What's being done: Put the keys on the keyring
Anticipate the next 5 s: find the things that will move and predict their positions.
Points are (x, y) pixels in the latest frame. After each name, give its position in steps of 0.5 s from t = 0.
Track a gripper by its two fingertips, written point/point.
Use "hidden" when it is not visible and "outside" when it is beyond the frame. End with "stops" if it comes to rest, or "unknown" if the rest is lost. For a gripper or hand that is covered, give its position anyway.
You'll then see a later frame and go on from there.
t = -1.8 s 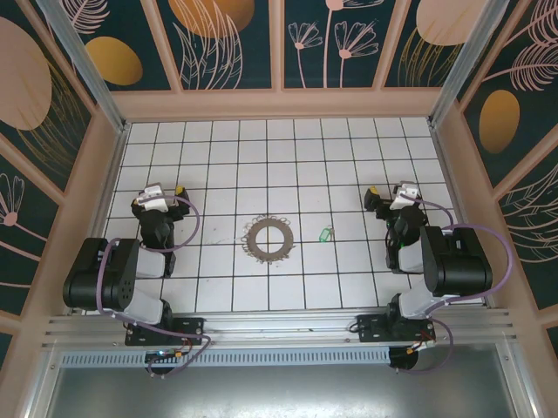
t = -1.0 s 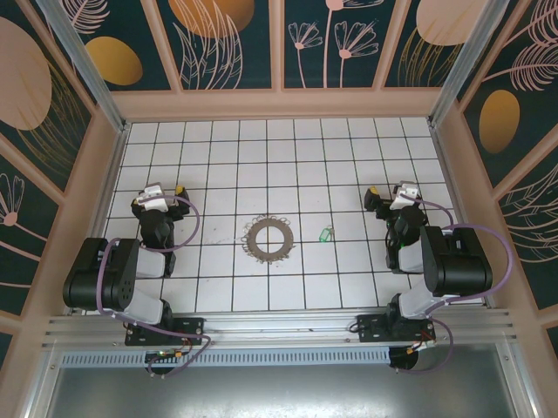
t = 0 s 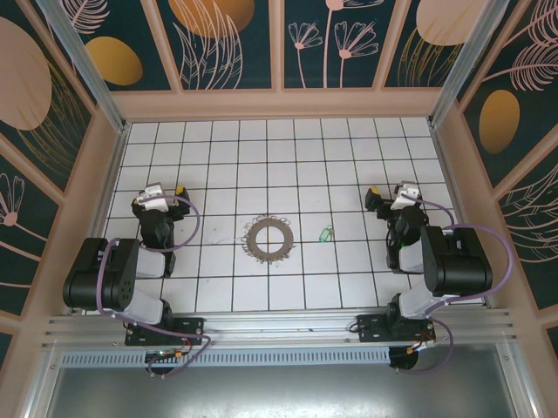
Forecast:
robot's left gripper: (146, 194)/(177, 188) (147, 193)/(178, 187) (147, 193)/(178, 187) (142, 183)/(173, 175) (180, 159)/(211, 154) (226, 207)/(253, 209) (234, 229)/(255, 231) (238, 240)/(255, 243) (243, 249)/(254, 251) (247, 258)/(255, 260) (251, 250)/(257, 252)
robot's right gripper: (376, 187)/(405, 190) (376, 187)/(405, 190) (376, 187)/(405, 190) (381, 179)/(412, 183) (355, 184)/(386, 187) (319, 228)/(347, 226) (313, 239)/(337, 239) (293, 253)/(310, 249) (291, 254)/(306, 250) (296, 253)/(313, 248) (299, 253)/(318, 247)

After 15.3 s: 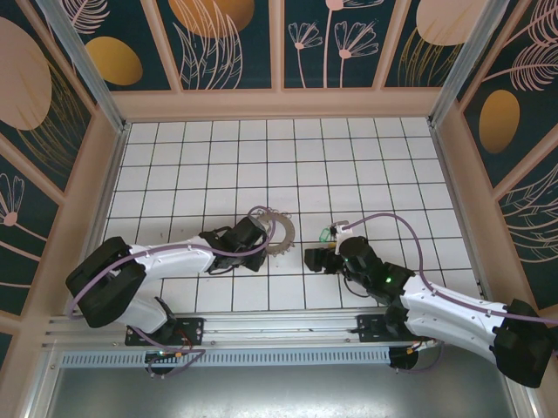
metal ring plate with keyrings: (271, 233) (272, 233) (272, 233) (272, 233) (272, 233) (272, 233) (272, 233) (272, 232) (273, 231) (272, 237) (267, 256)
robot's left gripper: (257, 254)/(261, 256) (257, 253)/(261, 255) (258, 251)/(263, 253) (260, 250)/(264, 252) (262, 247)/(267, 250) (263, 247)/(268, 250) (265, 249)/(268, 250) (267, 249)/(268, 250) (268, 246)/(268, 246) (267, 233)/(267, 234) (270, 233)/(270, 233)
robot's right gripper: (307, 250)/(328, 246) (307, 250)/(328, 246) (307, 250)/(328, 246) (308, 250)/(328, 245) (308, 250)/(329, 246) (309, 249)/(329, 245) (309, 249)/(330, 245) (310, 250)/(331, 246) (312, 249)/(333, 245) (309, 245)/(325, 237) (292, 241)/(300, 230)

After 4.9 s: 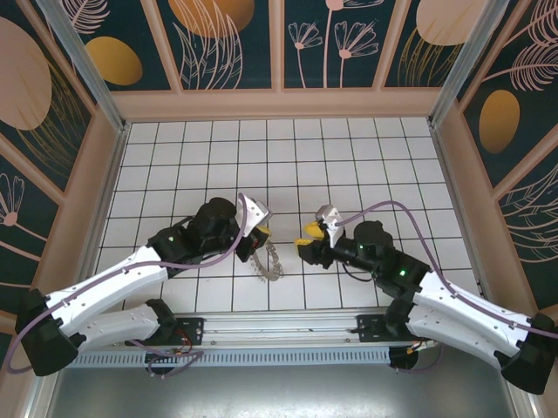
metal ring plate with keyrings: (266, 256) (273, 257) (284, 253) (284, 257) (276, 259) (280, 259) (287, 259) (281, 259) stops
robot's left gripper: (268, 233)/(268, 233) (275, 239)/(275, 239) (278, 243)/(279, 243) (280, 245)/(280, 245) (281, 246)/(281, 246) (282, 246)/(282, 246) stops
robot's right gripper: (295, 241)/(304, 230) (285, 246)/(290, 234) (285, 255)/(289, 243) (283, 253)/(286, 243) (282, 250)/(284, 245) (283, 250)/(283, 249) (286, 250)/(288, 243) (284, 249)/(285, 245) (284, 249)/(285, 247) (284, 250)/(286, 244) (284, 249)/(285, 249)

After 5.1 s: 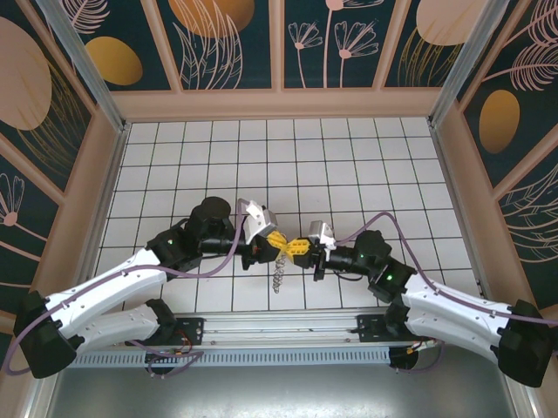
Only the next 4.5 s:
robot's left gripper: (286, 243)/(287, 248) (280, 242)/(282, 249) (282, 246)/(284, 254) (284, 253)/(284, 262) (286, 258)/(286, 258) (285, 255)/(285, 255) (284, 252)/(284, 252) (277, 252)/(277, 252) stops
robot's right gripper: (285, 249)/(285, 249) (289, 253)/(289, 253) (289, 256)/(289, 255) (289, 257)/(289, 257) (289, 258)/(289, 257) (290, 263)/(294, 240) (315, 215)/(337, 207) (322, 224)/(341, 224) (325, 223)/(343, 224) (317, 225)/(333, 226)

